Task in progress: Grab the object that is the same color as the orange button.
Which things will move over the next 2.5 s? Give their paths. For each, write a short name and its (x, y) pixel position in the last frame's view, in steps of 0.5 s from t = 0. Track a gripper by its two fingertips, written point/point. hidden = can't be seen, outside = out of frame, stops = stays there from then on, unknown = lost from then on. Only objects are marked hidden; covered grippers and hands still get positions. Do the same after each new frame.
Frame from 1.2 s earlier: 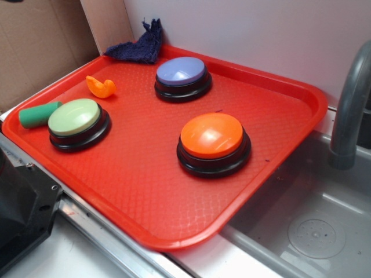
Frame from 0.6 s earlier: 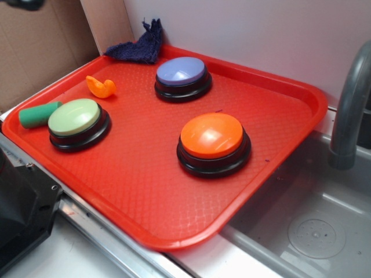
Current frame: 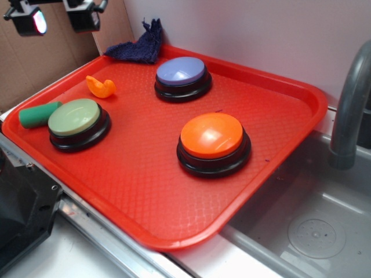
robot's right gripper: (44, 40)/(87, 36) (50, 43)/(94, 36) (63, 76)/(103, 66) (92, 100)/(127, 90) (97, 105)/(117, 99) (87, 95)/(107, 91)

